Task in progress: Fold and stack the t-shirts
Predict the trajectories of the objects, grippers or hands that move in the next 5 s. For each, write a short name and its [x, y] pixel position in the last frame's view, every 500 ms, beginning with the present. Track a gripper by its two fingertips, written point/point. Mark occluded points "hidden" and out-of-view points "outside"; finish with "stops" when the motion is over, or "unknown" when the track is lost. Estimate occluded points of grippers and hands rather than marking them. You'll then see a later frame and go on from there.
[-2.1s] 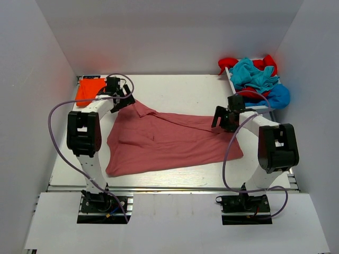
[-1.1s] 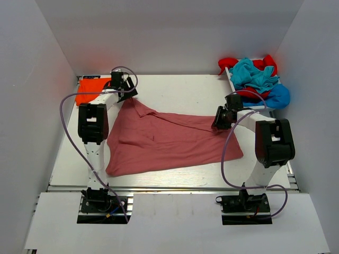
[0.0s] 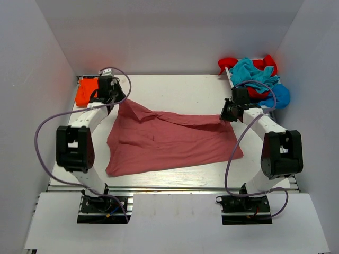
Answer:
dusty pink t-shirt: [165, 141] [169, 145] [172, 148] [172, 150] [172, 150] [171, 145] [169, 132] [164, 129] stops
robot's left gripper: [124, 95]/[124, 95] [118, 126]/[118, 126] [125, 155]/[125, 155] [125, 169]/[132, 164] [115, 153]/[129, 144] [124, 152]/[138, 144] [136, 110]/[148, 103] [151, 85]/[160, 80] [161, 84]/[171, 81] [144, 54]/[159, 52] [139, 141]/[154, 139]
robot's right gripper: [221, 117]/[221, 117] [229, 121]/[229, 121] [230, 122]/[230, 122] [232, 129]/[235, 130] [228, 120]/[245, 125] [208, 130]/[221, 134] [200, 138]/[212, 140] [171, 178]/[178, 170] [165, 186]/[170, 175] [164, 174]/[173, 162] [186, 168]/[200, 161]

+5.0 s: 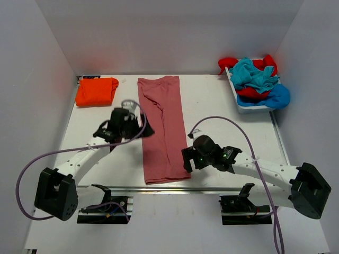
dusty pink t-shirt: [163, 130] [163, 130] [163, 130] [163, 130] [162, 123] [161, 113] [160, 111] stops
robot's left gripper: [139, 135]/[154, 132] [139, 175]/[154, 171] [146, 182]/[152, 181] [150, 182]/[150, 182] [155, 163]/[155, 163] [144, 134]/[144, 134] [141, 121]/[141, 121] [143, 115]/[143, 115] [144, 114]/[146, 114] [131, 107]/[145, 100] [135, 132]/[148, 127]
robot's right gripper: [184, 167]/[199, 160] [185, 175]/[197, 171] [185, 176]/[191, 175] [188, 176]/[188, 176] [182, 157]/[182, 157] [179, 128]/[179, 128] [179, 116]/[179, 116] [179, 108]/[179, 108] [178, 107]/[178, 107] [171, 98]/[183, 97] [181, 126]/[192, 125]

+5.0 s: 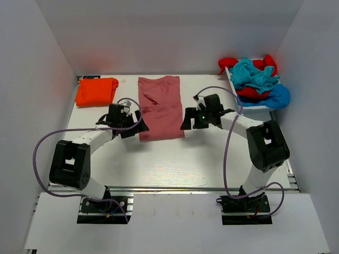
dusty pink t-shirt: [160, 108] [160, 109] [161, 114] [165, 126] [169, 134] [169, 132] [169, 129] [168, 126] stops
robot's left gripper: [135, 134]/[148, 129] [140, 139]/[150, 136] [147, 142]/[147, 142] [150, 160]/[150, 160] [150, 154]/[150, 154] [149, 140]/[149, 140] [146, 127]/[146, 127] [144, 119]/[144, 119] [134, 109]/[148, 101] [139, 120]/[154, 115] [142, 117]/[149, 116]
robot's right gripper: [181, 128]/[192, 127] [177, 133]/[186, 132] [182, 138]/[182, 138] [192, 151]/[192, 151] [197, 149]/[197, 149] [197, 131]/[197, 131] [192, 112]/[192, 112] [185, 104]/[185, 104] [175, 94]/[185, 95] [177, 104]/[188, 102] [178, 111]/[186, 106]

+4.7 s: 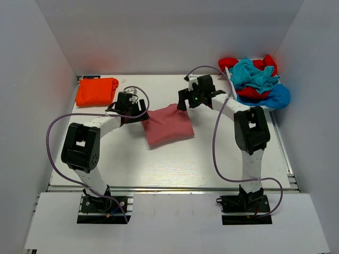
dusty pink t-shirt: [168, 125] [168, 125] [168, 125] [167, 123] [167, 118] stops
robot's left gripper: [136, 119]/[149, 117] [145, 117]/[146, 117] [146, 115]/[146, 115] [144, 108]/[144, 108] [146, 104]/[146, 104] [135, 97]/[149, 94] [148, 93]/[161, 92] [146, 104]/[157, 101] [144, 97]/[155, 94] [157, 116]/[168, 117] [156, 131]/[166, 131]
robot's right gripper: [178, 107]/[189, 102] [176, 107]/[182, 104] [177, 104]/[177, 104] [182, 101]/[182, 101] [181, 96]/[181, 96] [175, 93]/[186, 90] [169, 88]/[178, 83] [167, 98]/[174, 99] [172, 92]/[180, 93] [172, 106]/[179, 105] [177, 116]/[183, 119]

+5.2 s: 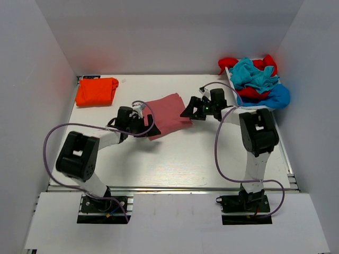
dusty pink t-shirt: [166, 116] [166, 116] [168, 116] [167, 115] [151, 107] [121, 89] [112, 83] [98, 79] [97, 89] [93, 89] [93, 89]
robot's left gripper: [149, 134]/[161, 133] [136, 125]/[151, 122] [142, 122]/[155, 117] [153, 116]/[153, 116] [139, 101]/[139, 101] [117, 77]/[117, 77] [105, 67]/[105, 67] [89, 63]/[89, 63] [83, 76]/[83, 76] [66, 70]/[84, 73] [89, 77]/[94, 78]
robot's right gripper: [181, 115]/[190, 117] [191, 113]/[203, 111] [199, 114]/[212, 109] [202, 120]/[215, 115] [204, 125]/[218, 121] [205, 125]/[219, 121] [206, 126]/[220, 122] [204, 123]/[219, 120] [203, 119]/[217, 116] stops

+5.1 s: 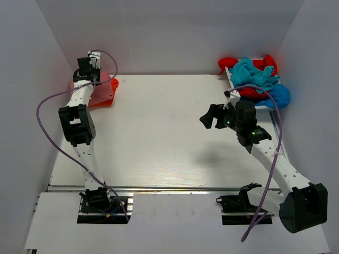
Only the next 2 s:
robot's left gripper: [96, 80]/[97, 80] [112, 97]/[112, 97] [110, 92]/[118, 93] [134, 74]/[150, 79] [140, 138]/[157, 141]
robot's right gripper: [201, 118]/[215, 115] [200, 119]/[214, 116] [199, 118]/[213, 115] [200, 123]/[213, 119] [203, 135]/[216, 133]

